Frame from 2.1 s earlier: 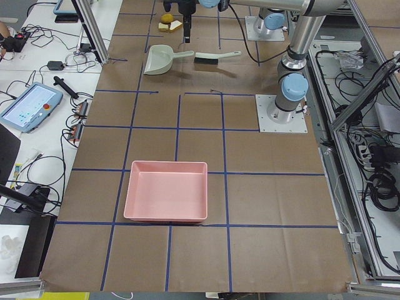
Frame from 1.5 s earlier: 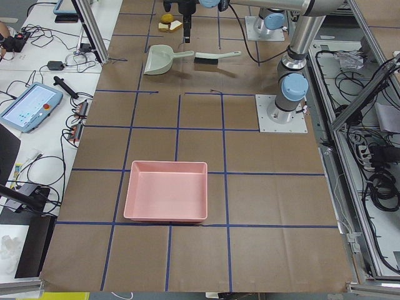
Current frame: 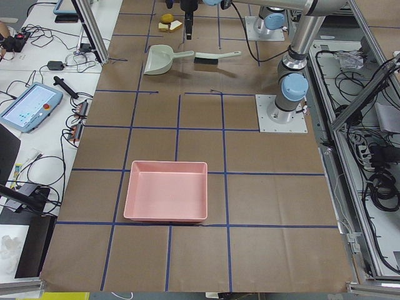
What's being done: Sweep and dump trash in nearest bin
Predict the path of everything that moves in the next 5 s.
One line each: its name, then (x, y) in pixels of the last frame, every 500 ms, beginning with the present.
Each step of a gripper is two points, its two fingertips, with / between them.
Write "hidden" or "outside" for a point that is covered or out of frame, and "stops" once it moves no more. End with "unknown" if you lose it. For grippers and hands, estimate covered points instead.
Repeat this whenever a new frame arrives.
robot's left gripper: (189, 40)/(190, 28) (189, 40)/(190, 29) (185, 43)/(188, 31) (188, 45)/(190, 32) (201, 45)/(201, 32) (218, 55)/(218, 44) (225, 59)/(224, 48) (229, 60)/(228, 50) (230, 61)/(229, 53) (233, 57)/(233, 54) (239, 58)/(238, 55)

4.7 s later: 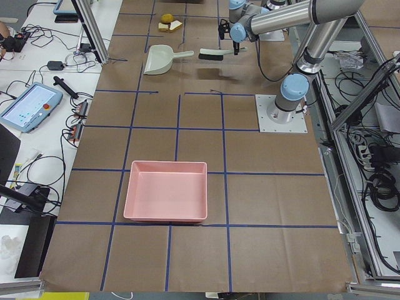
pale green hand brush with black bristles: (219, 54) (218, 61) (205, 63) (197, 67) (193, 69) (191, 68) (190, 68) (189, 68) (192, 69) stops
robot's left gripper: (236, 55)/(236, 52) (237, 61)/(236, 58) (224, 62)/(223, 59) (216, 66)/(214, 63) (213, 70)/(212, 66) (211, 69)/(210, 65) (208, 67)/(208, 64) (209, 68)/(208, 64) (212, 68)/(211, 65) stops
robot's right gripper: outside outside outside outside outside outside (174, 15)/(171, 6) (173, 37)/(171, 27) (173, 41)/(172, 31) (177, 48)/(177, 38) (179, 56)/(179, 46)

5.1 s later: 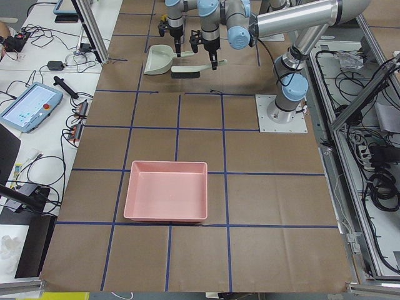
pale green hand brush with black bristles: (195, 70) (196, 70) (196, 70) (197, 71) (197, 71) (198, 71) (197, 70) (197, 69) (196, 67) (192, 58) (189, 49)
pale green dustpan: (162, 59) (162, 59) (162, 59) (162, 58) (161, 56) (159, 54) (156, 42) (152, 30) (151, 11) hidden hidden
robot's left gripper: (215, 70)/(214, 66) (215, 70)/(214, 66) (215, 70)/(215, 66) (216, 70)/(215, 67) (217, 71)/(216, 67) (217, 70)/(217, 67) (216, 69)/(216, 66) (216, 68)/(215, 65) (215, 67)/(214, 63) (214, 62)/(213, 59) (208, 53)/(209, 50)
robot's right gripper: (180, 57)/(180, 47) (181, 60)/(182, 51) (181, 60)/(182, 51) (181, 60)/(182, 52) (182, 58)/(182, 55) (179, 53)/(179, 50) (173, 39)/(173, 36) (173, 24)/(172, 21) outside outside outside

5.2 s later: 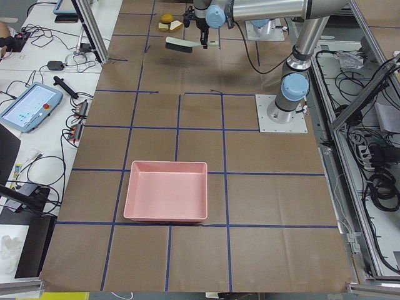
pale green hand brush with black bristles: (188, 45) (183, 39) (179, 33) (174, 26) (173, 27) (171, 28) (171, 27) (173, 24) (174, 22) hidden hidden
round yellow-brown toy potato: (167, 19) (167, 19) (167, 19) (167, 19) (167, 19) (167, 19) (167, 18) (168, 16) (168, 14) (169, 12) (169, 10)
small yellow sponge piece: (163, 28) hidden hidden hidden hidden hidden hidden hidden hidden hidden (171, 18)
pale yellow bread wedge: (176, 26) (176, 26) (176, 26) (176, 26) (176, 25) (176, 25) (176, 25) hidden hidden hidden (181, 14)
robot's left gripper: (206, 48)/(206, 45) (205, 46)/(206, 42) (199, 39)/(200, 36) (190, 31)/(191, 29) (185, 27)/(187, 25) (185, 29)/(186, 27) (185, 32)/(186, 30) (188, 29)/(189, 27) (192, 22)/(192, 19) (197, 13)/(197, 10) (201, 1)/outside

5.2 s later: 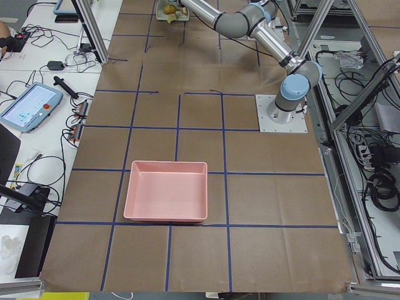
pale green hand brush with black bristles: hidden hidden (179, 18) (177, 20) (175, 20) (176, 18) (177, 16) (176, 13) (175, 11) (172, 8) (170, 5)
robot's left gripper: outside (199, 6)/(199, 2) (199, 12)/(199, 9) (197, 20)/(197, 17) (195, 22)/(195, 19) (199, 20)/(198, 17) (198, 9)/(197, 6) (197, 2)/outside (196, 5)/(196, 2) (193, 9)/(192, 6) (191, 3)/(191, 0)

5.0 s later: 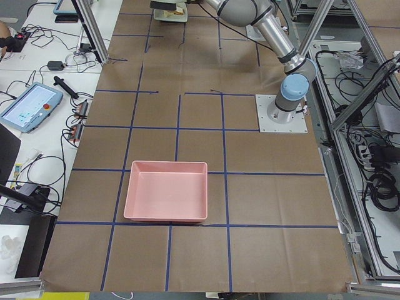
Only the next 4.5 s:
pale green hand brush with black bristles: (169, 4) (183, 12) (197, 22) (210, 34) (223, 46) (232, 55) (233, 56) (234, 58) stops
pale green dustpan: (170, 10) (172, 5) (173, 1) hidden hidden hidden hidden hidden hidden hidden
small yellow sponge piece: (168, 14) (169, 6) (171, 1) hidden hidden hidden hidden hidden hidden hidden
robot's left gripper: (191, 3)/(190, 1) (201, 5)/(201, 3) (218, 27)/(217, 24) (230, 45)/(230, 42) (245, 52)/(245, 49) (251, 54)/(250, 51) (251, 56)/(251, 53) stops

